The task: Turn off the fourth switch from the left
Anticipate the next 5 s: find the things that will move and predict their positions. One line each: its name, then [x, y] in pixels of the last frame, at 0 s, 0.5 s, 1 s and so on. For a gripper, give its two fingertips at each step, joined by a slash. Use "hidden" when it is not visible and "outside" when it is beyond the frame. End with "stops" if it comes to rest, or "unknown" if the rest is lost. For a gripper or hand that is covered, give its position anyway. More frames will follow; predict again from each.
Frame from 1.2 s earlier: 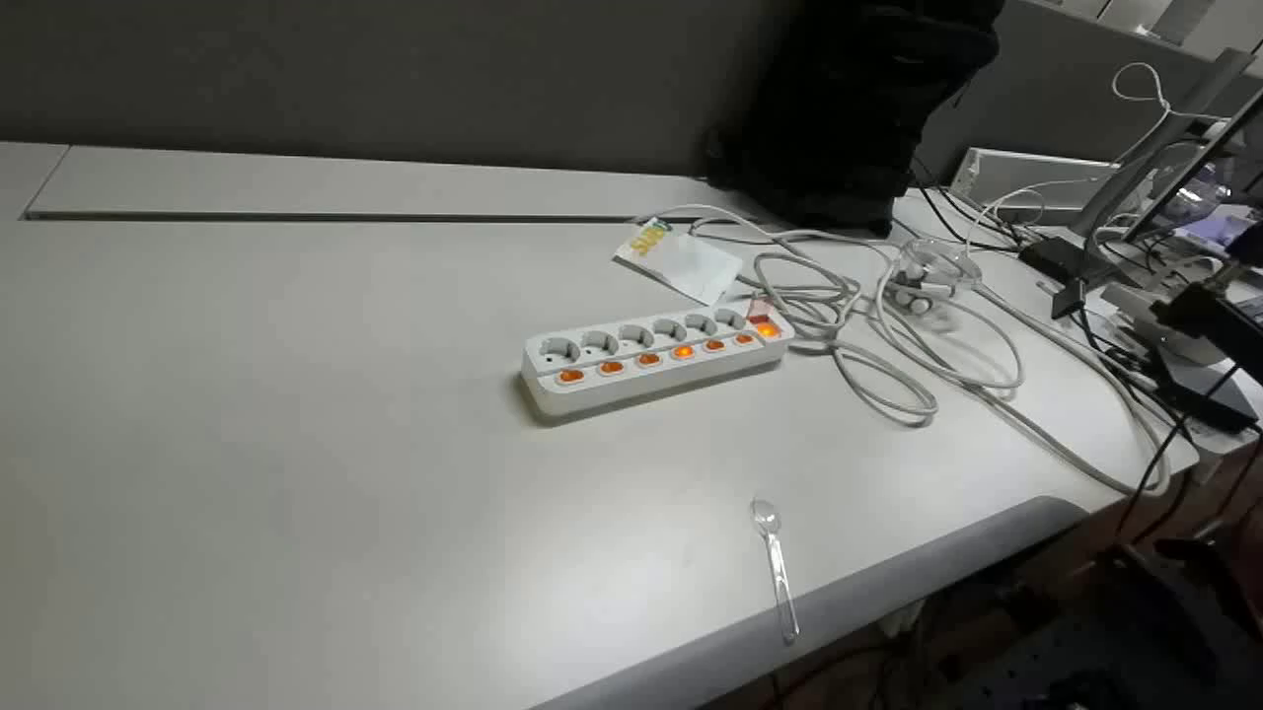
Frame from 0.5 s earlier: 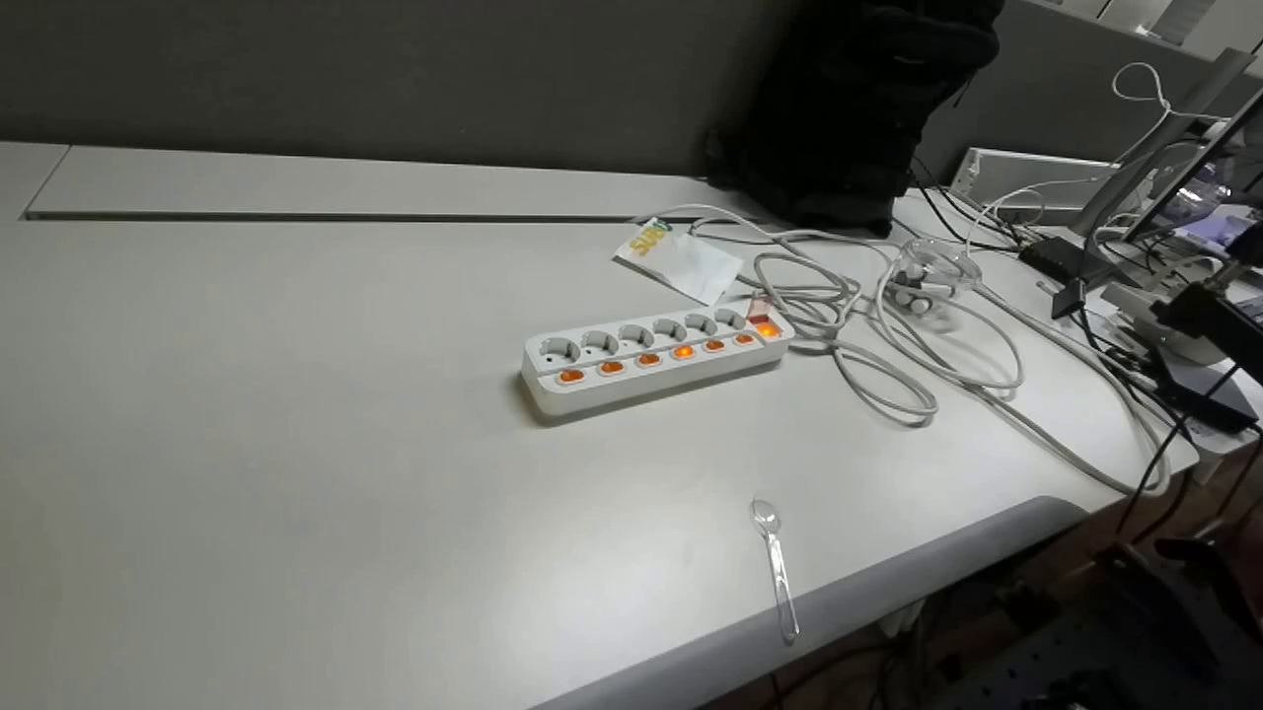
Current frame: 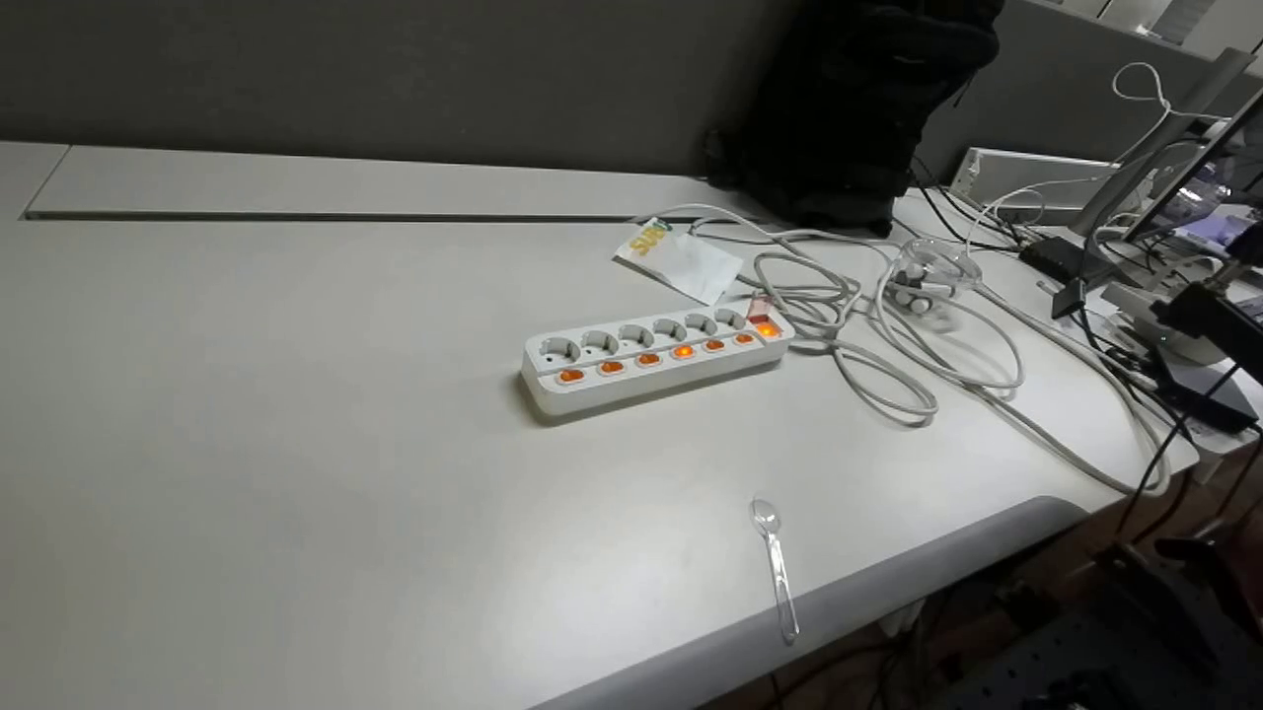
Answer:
black robot gripper: outside [860, 75]/[890, 79] [839, 127]/[858, 129] [810, 186]/[822, 187] [795, 207]/[806, 209] [765, 229]/[777, 232] [740, 257]/[752, 261] [723, 286]/[733, 290] [705, 314]/[715, 318] [692, 333]/[702, 337] [694, 345]/[704, 348]

